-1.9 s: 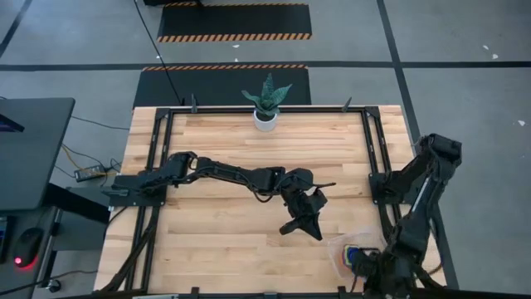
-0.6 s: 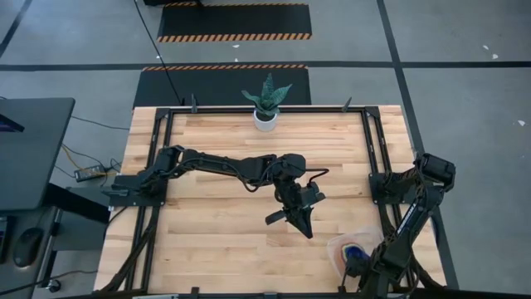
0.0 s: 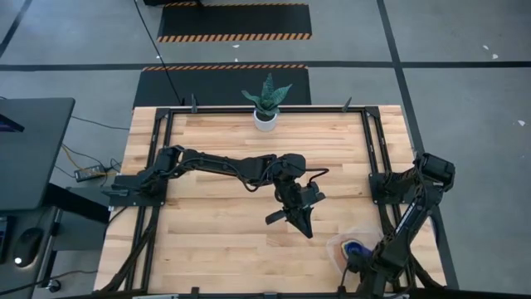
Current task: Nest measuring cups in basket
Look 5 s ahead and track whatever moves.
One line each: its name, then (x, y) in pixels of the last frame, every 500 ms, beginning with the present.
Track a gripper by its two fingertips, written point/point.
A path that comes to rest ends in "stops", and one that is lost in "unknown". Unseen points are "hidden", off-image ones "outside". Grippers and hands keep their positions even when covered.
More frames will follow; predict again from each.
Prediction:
clear plastic basket: (356, 254) (356, 248) (357, 248) (357, 248) (358, 248) (359, 249) (360, 251) (364, 264) stops
nested colorful measuring cups: (359, 254) (361, 247) (362, 244) (362, 244) (362, 244) (363, 245) (364, 250) (367, 263) (366, 267) stops
robot's right gripper: (372, 286)/(375, 279) (373, 261)/(377, 255) (372, 252)/(375, 246) (361, 241)/(364, 234) (356, 211)/(361, 206) (353, 203)/(357, 198) (356, 218)/(360, 213) (361, 239)/(365, 234) (368, 246)/(372, 241) (351, 244)/(353, 238) (324, 257)/(324, 251)

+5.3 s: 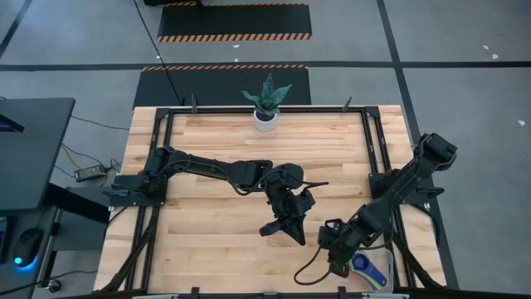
robot's left gripper: (304, 244)/(303, 245) (303, 244)/(303, 245) (296, 241)/(295, 241) (260, 229)/(259, 230) (255, 227)/(254, 227) (241, 222)/(240, 222) (186, 203)/(186, 204) (157, 194)/(157, 195) (170, 185)/(169, 186) (174, 189)/(174, 189) (184, 192)/(183, 193)
robot's right gripper: (328, 263)/(329, 256) (338, 266)/(338, 260) (344, 250)/(344, 244) (353, 226)/(350, 219) (373, 216)/(367, 210) (397, 212)/(388, 207) (388, 171)/(382, 165) (377, 161)/(373, 154) (387, 141)/(383, 135) (386, 138)/(383, 132) (378, 139)/(377, 133)

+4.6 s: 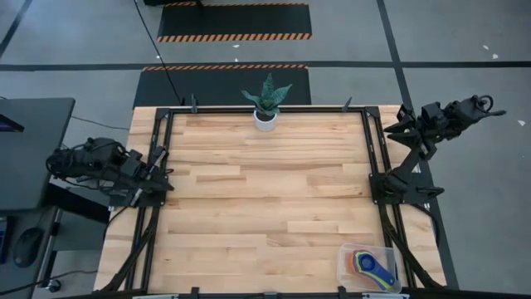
robot's left gripper: (175, 189)/(175, 190) (187, 193)/(187, 194) (194, 194)/(194, 194) (194, 196)/(194, 197) (195, 195)/(195, 196) (196, 196)/(196, 197) (196, 196)/(196, 197) (199, 199)/(198, 200) (202, 204)/(202, 205) stops
robot's right gripper: (386, 137)/(383, 132) (376, 141)/(374, 136) (362, 163)/(360, 158) (361, 173)/(359, 169) (365, 182)/(361, 176) (365, 196)/(360, 190) (358, 212)/(353, 206) (354, 216)/(349, 210) (354, 219)/(349, 213) stops

